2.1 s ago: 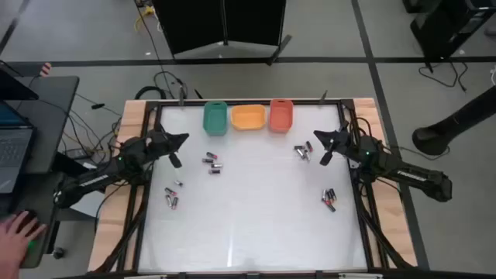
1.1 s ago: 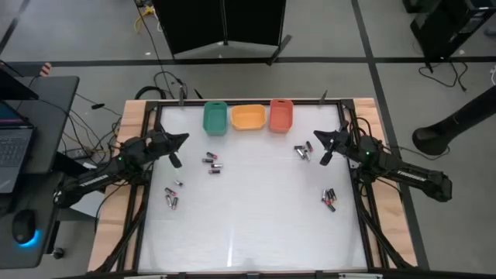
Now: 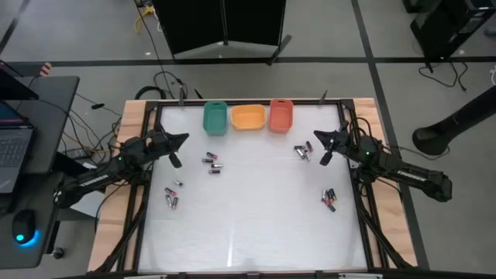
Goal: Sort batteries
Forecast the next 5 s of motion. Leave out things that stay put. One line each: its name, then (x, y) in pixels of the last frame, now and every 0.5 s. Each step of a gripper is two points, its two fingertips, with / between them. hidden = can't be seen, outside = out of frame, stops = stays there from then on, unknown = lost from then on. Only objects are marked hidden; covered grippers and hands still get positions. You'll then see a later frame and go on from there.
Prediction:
robot's left gripper: (189, 135)/(189, 136) (189, 135)/(189, 136) (188, 134)/(189, 134) (186, 131)/(187, 131) (180, 125)/(181, 125) (176, 125)/(177, 125) (198, 135)/(198, 135) (209, 134)/(209, 135) (213, 142)/(213, 142) (212, 148)/(212, 148) (209, 143)/(209, 144)

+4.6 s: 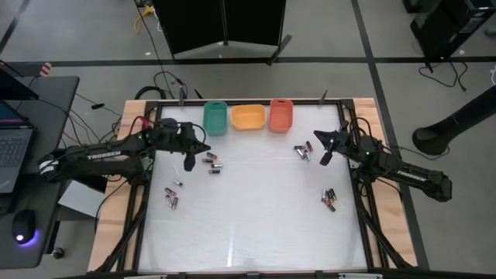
robot's left gripper: (210, 149)/(210, 149) (209, 144)/(209, 145) (209, 159)/(209, 160) (205, 157)/(206, 164) (204, 159)/(204, 166) (203, 155)/(204, 164) (204, 158)/(205, 166) (204, 162)/(204, 164) (202, 160)/(202, 162) (226, 135)/(226, 137) (241, 117)/(241, 119)

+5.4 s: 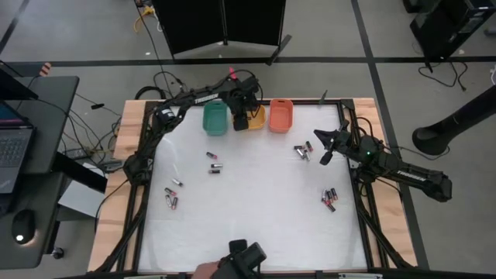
robot's left gripper: (242, 119)/(242, 121) (242, 118)/(243, 123) (249, 110)/(250, 114) (262, 117)/(262, 118) (246, 129)/(247, 130) (235, 137)/(235, 139) stops
robot's right gripper: (314, 131)/(314, 130) (314, 131)/(314, 130) (314, 131)/(315, 130) (314, 131)/(315, 130) (314, 131)/(315, 130) (314, 131)/(315, 130) (316, 128)/(316, 128) (313, 132)/(314, 131) (311, 141)/(315, 138) (309, 148)/(315, 145) (308, 150)/(313, 147)

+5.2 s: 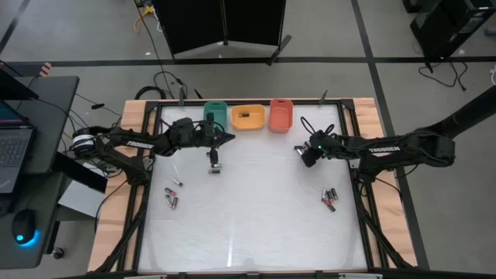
black and red battery: (308, 146) (304, 135) hidden hidden (282, 119) stops
robot's right gripper: (309, 150)/(312, 148) (308, 142)/(310, 140) (283, 118)/(284, 116) (283, 118)/(284, 116) (284, 118)/(287, 115) (285, 136)/(285, 136) (281, 149)/(281, 148) (291, 163)/(292, 162) (307, 181)/(308, 180) (313, 187)/(315, 183) (321, 200)/(326, 188)

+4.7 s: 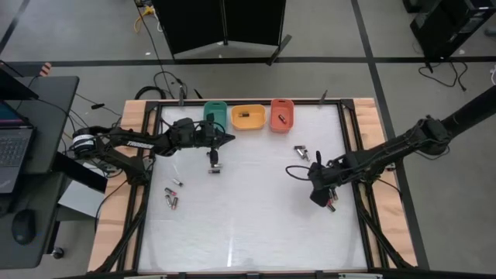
robot's right gripper: (316, 194)/(319, 187) (321, 200)/(327, 186) (324, 198)/(329, 183) (327, 193)/(327, 192) (325, 196)/(325, 195) (319, 195)/(319, 194) (317, 195)/(318, 194) (314, 197)/(320, 194) (312, 196)/(318, 192) (308, 188)/(310, 186) (265, 167)/(266, 164)

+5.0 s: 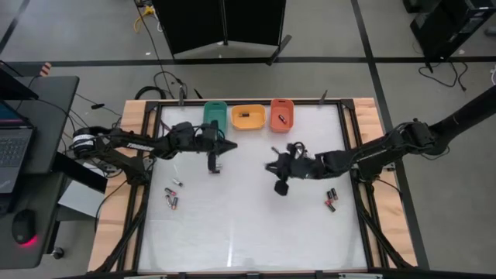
silver battery: (266, 166) (262, 161) (258, 156) (259, 157) (258, 157) hidden hidden hidden hidden hidden hidden
robot's left gripper: (238, 145)/(238, 146) (244, 148)/(244, 153) (258, 150)/(257, 159) (262, 153)/(260, 161) (261, 156)/(261, 160) (260, 153)/(260, 156) (245, 133)/(245, 137) (219, 112)/(220, 114) (218, 111)/(219, 113) (220, 114)/(221, 116) (219, 114)/(221, 117)
robot's right gripper: (265, 167)/(266, 164) (259, 158)/(259, 156) (257, 158)/(258, 155) (257, 158)/(258, 155) (257, 158)/(258, 155) (256, 157)/(258, 149) (263, 155)/(266, 147) stops

